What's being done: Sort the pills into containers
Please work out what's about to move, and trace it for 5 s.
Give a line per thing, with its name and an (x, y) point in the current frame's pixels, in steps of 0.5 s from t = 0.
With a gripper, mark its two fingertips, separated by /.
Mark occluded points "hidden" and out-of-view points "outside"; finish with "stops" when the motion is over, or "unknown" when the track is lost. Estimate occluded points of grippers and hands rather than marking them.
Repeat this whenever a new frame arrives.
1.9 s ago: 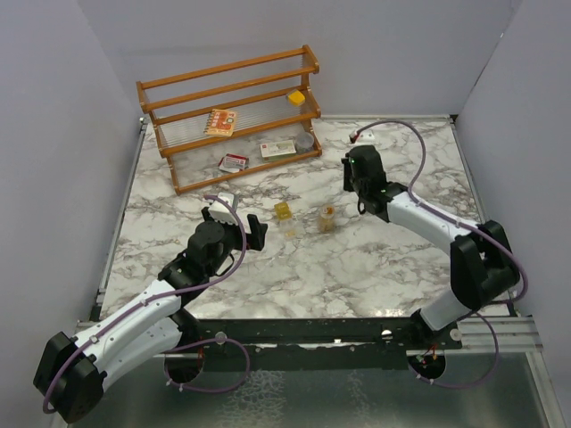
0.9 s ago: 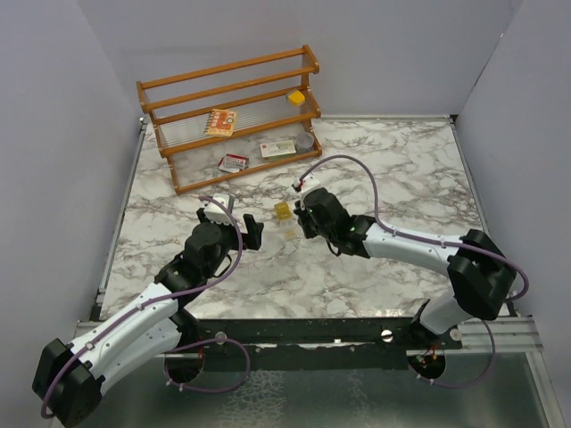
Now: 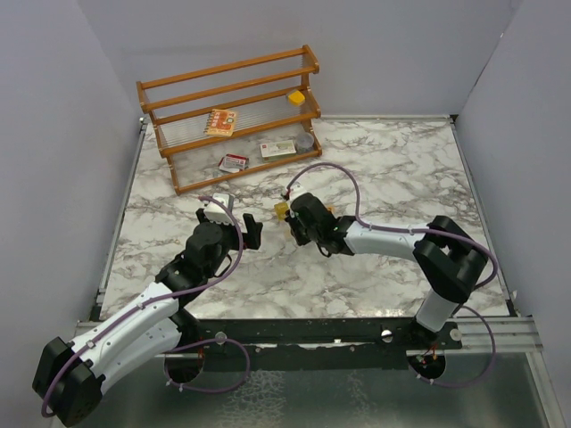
robot's left gripper: (230, 219)/(261, 223) (230, 219)/(261, 223) (230, 219)/(261, 223) (223, 220)/(254, 221) (210, 212)/(242, 207) (189, 236)/(218, 225) (184, 246)/(205, 234) (169, 247)/(186, 234) (169, 243)/(184, 232) (172, 246)/(182, 237) (171, 247)/(181, 239)
robot's right gripper: (292, 232)/(294, 231) (289, 231)/(291, 229) (287, 231)/(291, 228) (294, 204)/(299, 201) (360, 173)/(365, 173) (364, 173)/(369, 173) (360, 172)/(365, 172) (356, 176)/(361, 176) (353, 180)/(357, 180) stops

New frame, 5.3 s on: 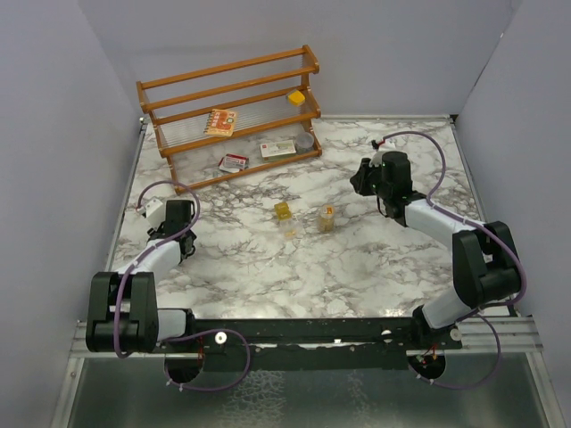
robot's left gripper: (172, 245)/(182, 237) (172, 243)/(179, 237) (172, 243)/(177, 238) (173, 241)/(177, 237) (175, 239)/(176, 238) (177, 237)/(179, 236) (189, 228)/(190, 227) (223, 203)/(224, 202) (266, 206)/(267, 206) (288, 216)/(289, 216) (293, 221)/(294, 221)

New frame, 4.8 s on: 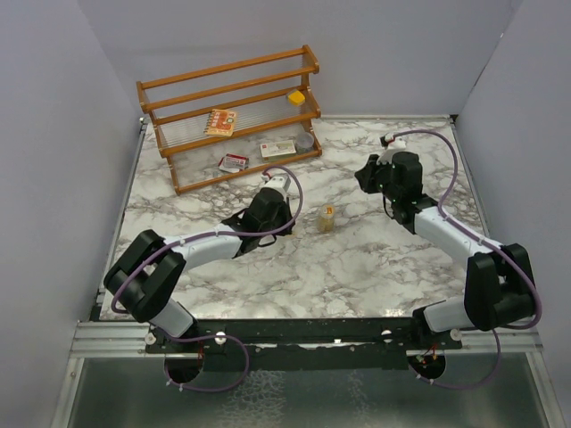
robot's left gripper: (292, 221)/(293, 221) (294, 223)/(295, 223) (290, 227)/(292, 227) (287, 229)/(291, 230) (286, 224)/(290, 225) (270, 210)/(275, 210) (277, 208)/(280, 208) (280, 211)/(286, 213) (281, 207)/(291, 212) (281, 208)/(290, 211) (277, 211)/(287, 214)
robot's right gripper: (357, 173)/(360, 173) (357, 173)/(360, 173) (357, 173)/(360, 173) (357, 173)/(360, 173) (357, 176)/(360, 175) (342, 180)/(343, 179) (311, 206)/(313, 206) (309, 214)/(311, 213) (309, 216)/(310, 216) stops

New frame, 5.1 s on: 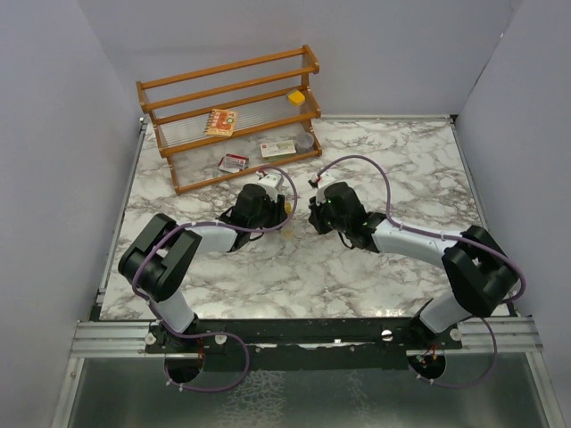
robot's right gripper: (309, 219)/(311, 219) (308, 220)/(309, 220) (304, 221)/(305, 220) (302, 223)/(304, 222) (301, 225)/(302, 224) (296, 227)/(297, 226) (289, 226)/(291, 225) (284, 227)/(285, 226) (283, 229)/(284, 228) (282, 233)/(283, 233) (287, 236)/(288, 235)

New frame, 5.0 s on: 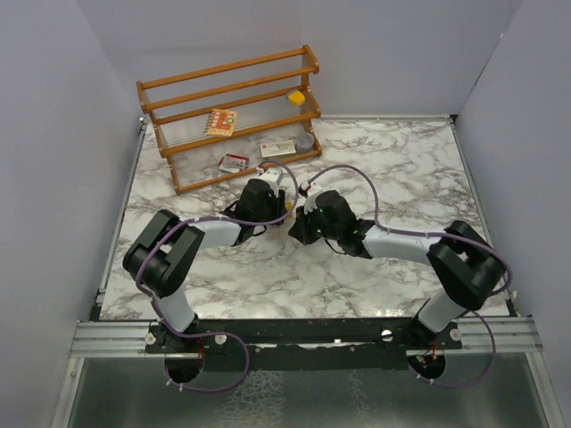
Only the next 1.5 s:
robot's left gripper: (276, 209)/(286, 211) (272, 193)/(283, 196) (240, 198)/(254, 198) (209, 208)/(237, 205)
robot's right gripper: (289, 232)/(290, 232) (323, 189)/(327, 188) (367, 190)/(395, 194) (375, 197)/(410, 206)

